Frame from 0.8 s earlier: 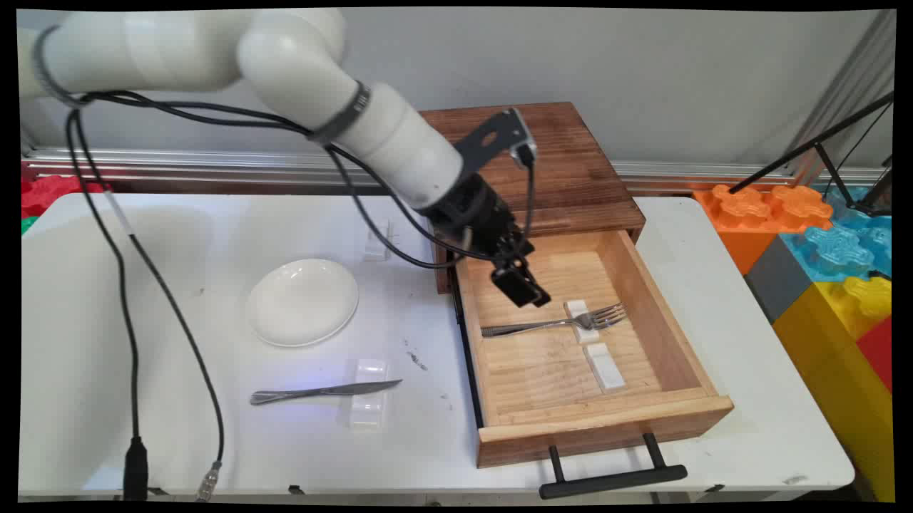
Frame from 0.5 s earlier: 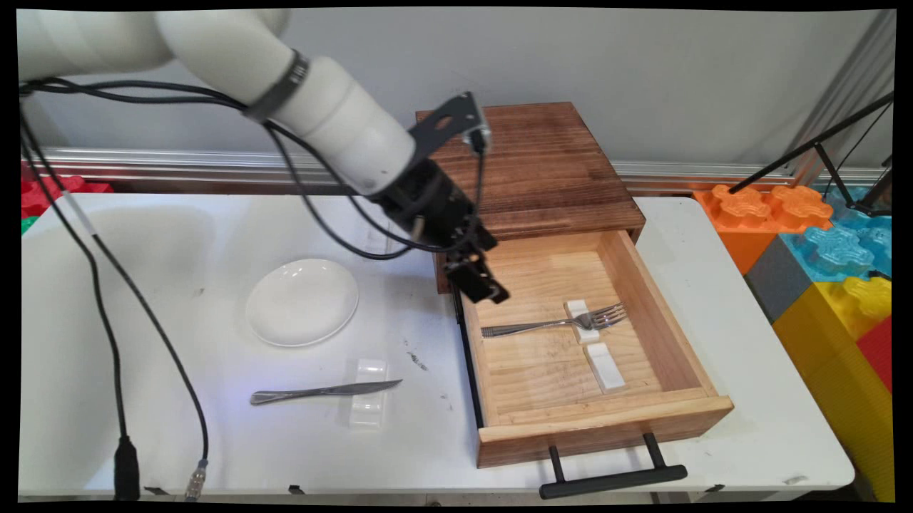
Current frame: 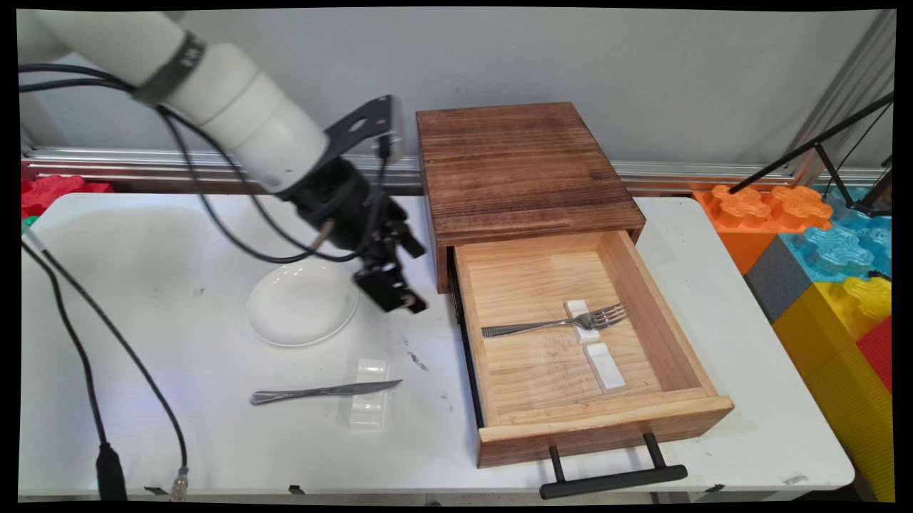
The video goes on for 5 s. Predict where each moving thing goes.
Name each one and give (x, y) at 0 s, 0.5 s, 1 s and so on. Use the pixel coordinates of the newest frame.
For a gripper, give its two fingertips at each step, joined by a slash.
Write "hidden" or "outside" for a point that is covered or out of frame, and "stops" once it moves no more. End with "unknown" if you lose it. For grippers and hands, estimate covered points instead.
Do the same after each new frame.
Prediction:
silver table knife: (327, 390) (327, 390) (327, 390) (327, 390) (327, 390) (327, 390) (327, 390) (327, 390) (327, 386) (324, 375) (338, 353)
black robot gripper: (419, 308)/(419, 252) (344, 332)/(355, 275) (302, 361)/(319, 304) (285, 387)/(303, 330) (294, 405)/(309, 348) (301, 414)/(314, 357) (306, 416)/(319, 359) (317, 403)/(324, 378) (319, 394)/(322, 381) (315, 383)/(318, 373) (329, 361)/(332, 350)

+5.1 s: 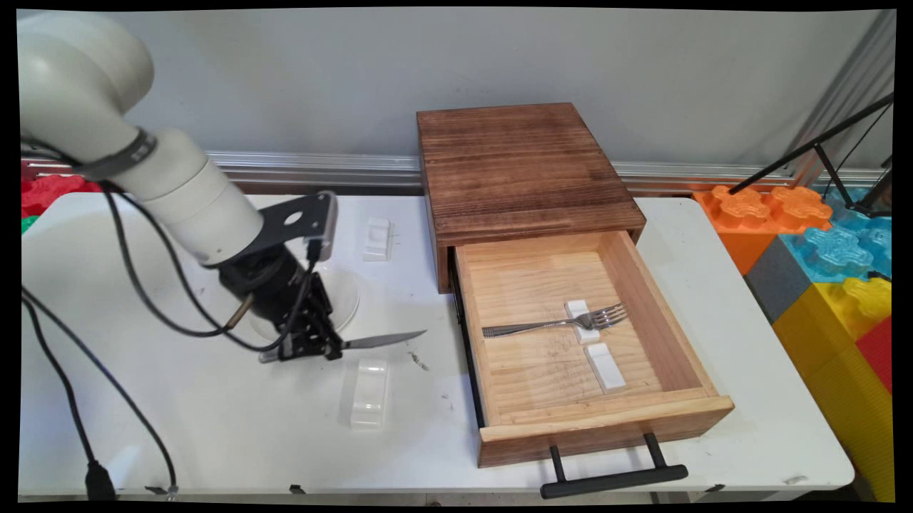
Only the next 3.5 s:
silver table knife: (342, 346) (401, 336) (459, 325) (521, 317) (567, 314) (589, 323) (586, 343) (582, 361)
black robot gripper: (334, 355)/(337, 343) (392, 345)/(394, 333) (451, 335)/(451, 323) (511, 328)/(510, 317) (560, 324)/(557, 313) (582, 333)/(579, 321) (581, 353)/(578, 342) (575, 369)/(572, 359)

